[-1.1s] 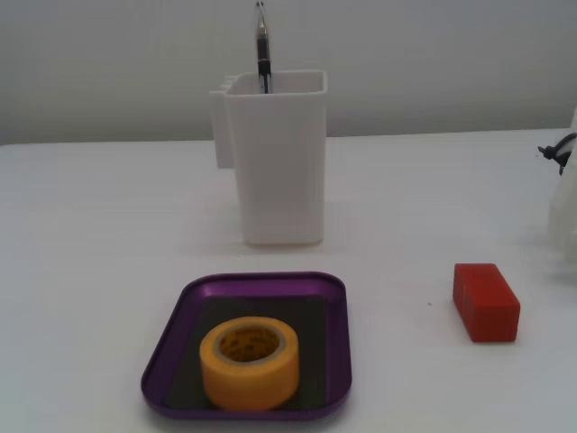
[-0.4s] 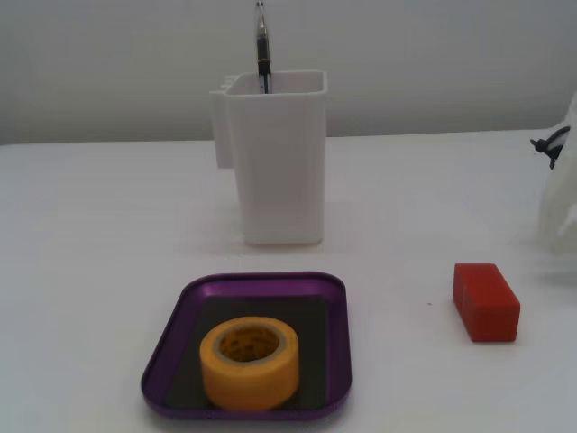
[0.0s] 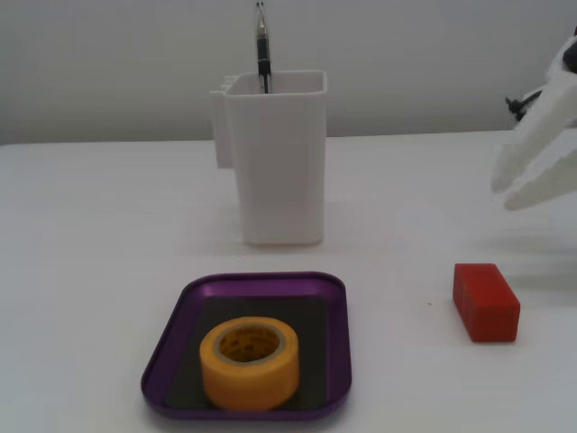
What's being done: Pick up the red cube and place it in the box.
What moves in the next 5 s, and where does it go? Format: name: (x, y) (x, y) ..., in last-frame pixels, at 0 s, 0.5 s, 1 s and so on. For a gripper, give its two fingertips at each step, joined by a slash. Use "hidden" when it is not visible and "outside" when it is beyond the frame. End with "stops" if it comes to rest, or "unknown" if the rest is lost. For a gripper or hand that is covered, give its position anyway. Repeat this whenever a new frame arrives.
red block: (486, 302) (486, 302) (486, 302) (487, 299) (488, 296) (462, 263) (338, 163) (279, 255) (287, 263) (293, 282) (298, 300)
white robot gripper: (497, 190)/(509, 208) (453, 166)/(539, 206) (401, 285)/(536, 291) (420, 290)/(529, 293) (439, 294)/(522, 294) (425, 267)/(489, 268) (297, 166)/(363, 183) (246, 256)/(304, 271) (257, 263)/(312, 276) (260, 269)/(322, 282) (263, 276)/(332, 288)

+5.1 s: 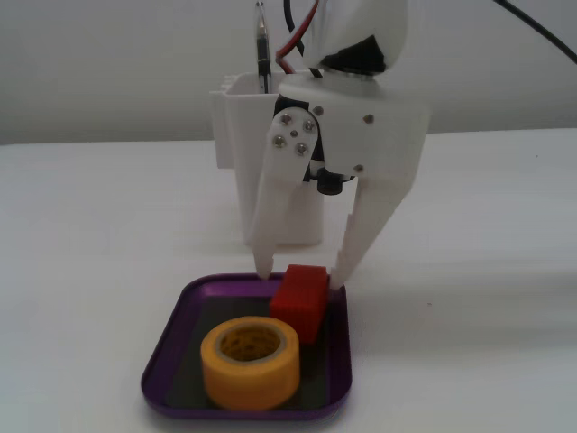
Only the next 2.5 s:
white robot gripper: (263, 277)/(334, 289) (353, 181)/(424, 213) (443, 85)/(514, 137) (503, 57)/(568, 115) (520, 132)/(567, 175) (537, 206)/(566, 235)

